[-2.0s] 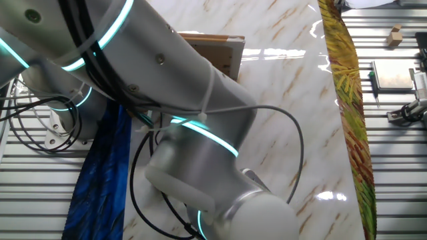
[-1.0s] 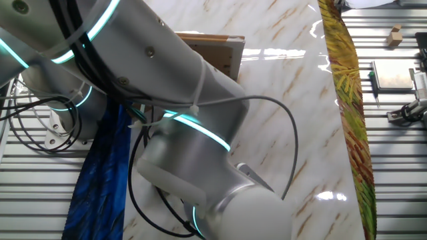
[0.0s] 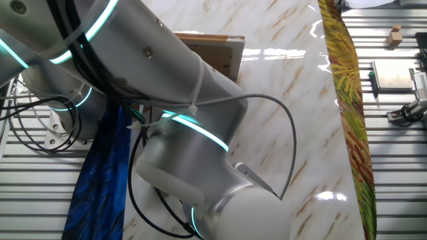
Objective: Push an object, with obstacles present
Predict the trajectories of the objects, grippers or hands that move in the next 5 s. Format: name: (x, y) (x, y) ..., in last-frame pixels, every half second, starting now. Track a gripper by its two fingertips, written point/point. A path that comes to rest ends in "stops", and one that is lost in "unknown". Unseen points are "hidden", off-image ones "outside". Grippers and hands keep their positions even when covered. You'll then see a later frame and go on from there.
robot gripper: (193, 188)/(199, 189) (191, 190)/(197, 191) (194, 184)/(200, 186) (198, 185)/(203, 186) (202, 187)/(207, 188) (207, 188)/(212, 189) (213, 189)/(219, 190) (216, 187)/(222, 188) (210, 192)/(216, 193) (206, 195)/(212, 197) (204, 196)/(210, 197)

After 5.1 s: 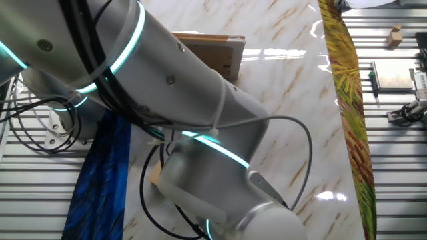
robot gripper: (204, 196)/(209, 197) (197, 195)/(203, 196) (188, 185)/(193, 186) (184, 181)/(189, 182) (190, 182)/(195, 183) (200, 188)/(205, 189) (210, 194)/(215, 195) (217, 200)/(223, 201) (216, 206)/(221, 208) (215, 207)/(221, 208) (218, 186)/(224, 187)

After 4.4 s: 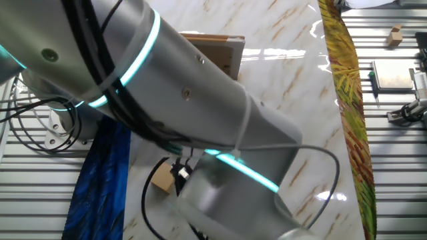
robot gripper: (215, 211)/(220, 213) (218, 190)/(223, 191) (221, 168)/(226, 170) (220, 161)/(225, 162) (218, 157)/(223, 159) (215, 155)/(220, 156) (212, 153)/(218, 154) (206, 142)/(211, 143) (206, 136)/(211, 137) (206, 133)/(211, 135) (204, 133)/(209, 134)

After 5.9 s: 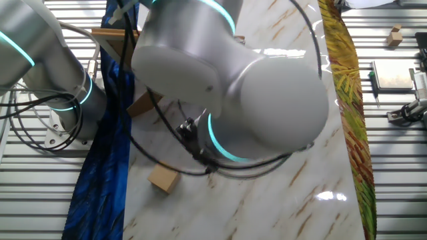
robot gripper: (200, 133)/(206, 134) (191, 154)/(196, 155) (183, 170)/(188, 171) (178, 178)/(183, 179) (174, 182)/(180, 184) (171, 187)/(176, 188) (168, 193)/(173, 194) (163, 201)/(168, 202) (163, 202)/(168, 203) (170, 194)/(176, 195) (174, 189)/(180, 191)

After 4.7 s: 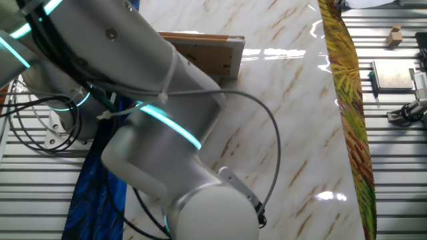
robot gripper: (173, 191)/(179, 192) (175, 189)/(180, 190) (169, 201)/(174, 202) (163, 213)/(169, 214) (163, 220)/(169, 221) (171, 215)/(176, 216) (177, 213)/(182, 215) (177, 214)/(182, 215) (177, 214)/(182, 215) (185, 212)/(190, 213) (188, 208)/(193, 209)

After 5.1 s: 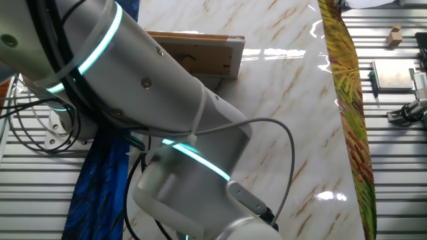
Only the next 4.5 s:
robot gripper: (188, 207)/(193, 209) (184, 213)/(189, 214) (180, 219)/(185, 220) (176, 225)/(181, 226) (198, 206)/(204, 207) (219, 177)/(224, 179) (206, 195)/(211, 197) outside outside (195, 215)/(200, 216)

